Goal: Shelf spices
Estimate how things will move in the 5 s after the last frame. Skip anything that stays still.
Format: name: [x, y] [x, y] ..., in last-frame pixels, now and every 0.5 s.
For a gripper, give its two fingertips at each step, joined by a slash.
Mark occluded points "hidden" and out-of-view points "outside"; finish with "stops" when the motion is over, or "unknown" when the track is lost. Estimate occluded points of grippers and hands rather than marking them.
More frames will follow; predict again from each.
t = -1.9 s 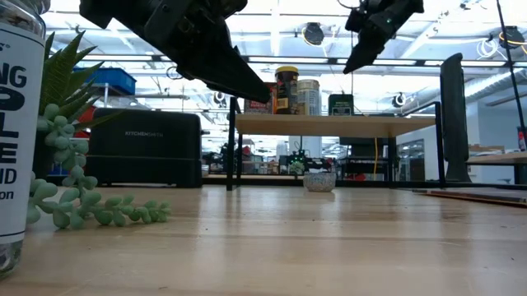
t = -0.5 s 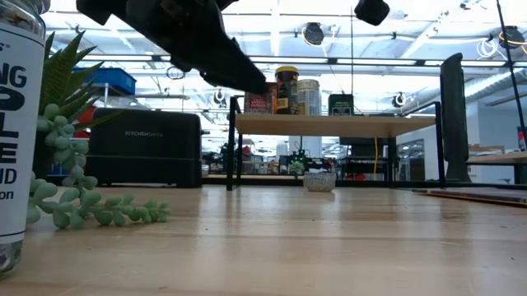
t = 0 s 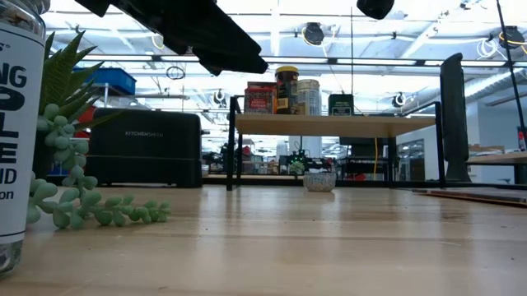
white-labeled bagel seasoning jar: [15, 135] [15, 135] [15, 135] [15, 135] [15, 135] [15, 135] [15, 135] [15, 135] [15, 135] [27, 117] [83, 58]
robot's left gripper: [264, 69]/[255, 54] [250, 49]/[228, 26] [201, 22]/outside outside outside outside outside outside [82, 33]/outside [31, 12]/outside outside
robot's right gripper: outside/[369, 5] outside outside outside outside outside outside outside outside outside outside

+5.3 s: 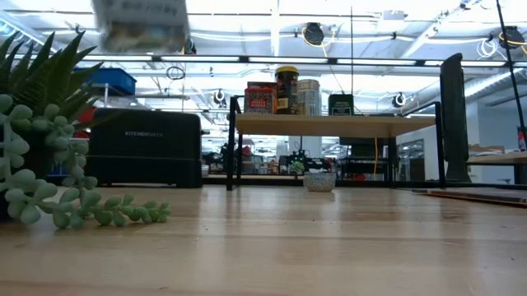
white-labeled bagel seasoning jar: [140, 10] hidden hidden hidden [257, 1] [252, 6] [252, 5] [250, 2] hidden hidden hidden

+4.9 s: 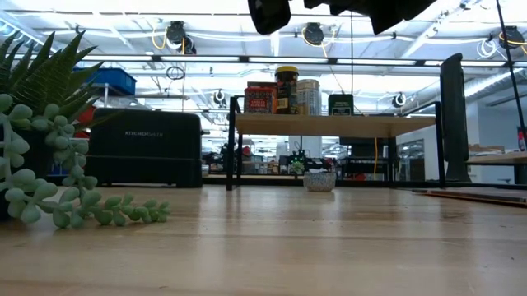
white-labeled bagel seasoning jar: hidden hidden hidden hidden hidden [226, 1] [225, 2] [225, 2] [225, 3] [228, 3] [242, 2]
robot's right gripper: outside outside outside outside outside outside outside outside outside outside outside/[241, 3]

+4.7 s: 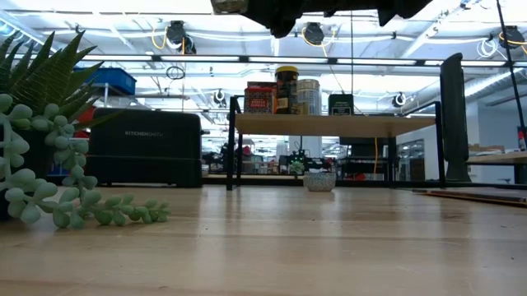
white-labeled bagel seasoning jar: [230, 2] [250, 2] [270, 2] [285, 7] [300, 12] [319, 23] [323, 55] [321, 74] [316, 86] [317, 91] [316, 94]
robot's left gripper: outside outside outside outside outside [318, 6]/[324, 0] [322, 37]/[327, 35] [322, 59]/[326, 57] [318, 67]/[321, 67] [320, 76]/[323, 76] [319, 78]/[321, 78]
robot's right gripper: outside outside/[257, 8] [279, 14]/[279, 27] [322, 13]/[321, 24] [347, 6]/[345, 18] [369, 2]/[367, 16] [393, 6]/[389, 21] [389, 14]/[387, 28] [390, 14]/[388, 28] [388, 15]/[386, 27] [386, 16]/[386, 27]

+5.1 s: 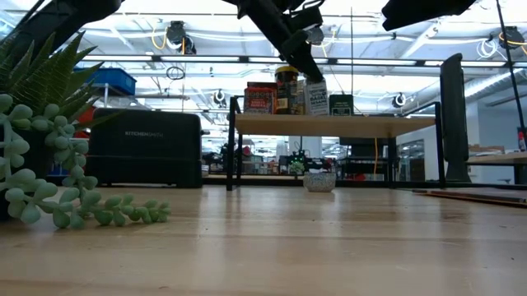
robot's left gripper: [319, 78]/[321, 78] [319, 78]/[321, 78] [320, 77]/[321, 78] [320, 77]/[322, 77] [320, 77]/[321, 77] [320, 76]/[322, 76] [321, 75]/[323, 75] [321, 75]/[324, 74] [324, 51]/[328, 50] [320, 16]/[321, 11] outside
robot's right gripper: [385, 17]/[385, 28] [383, 19]/[383, 28] [383, 19]/[383, 28] [383, 18]/[383, 27] [382, 16]/[382, 25] [382, 16]/[382, 25] [383, 16]/[382, 25] [382, 15]/[381, 24] [382, 14]/[381, 24] [383, 5]/[380, 17] outside

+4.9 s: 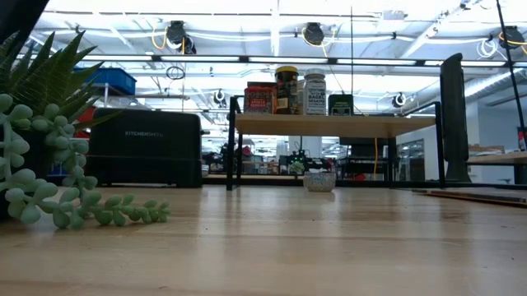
robot's left gripper: outside outside outside outside outside outside outside outside outside [492, 10]/outside [497, 15]/outside

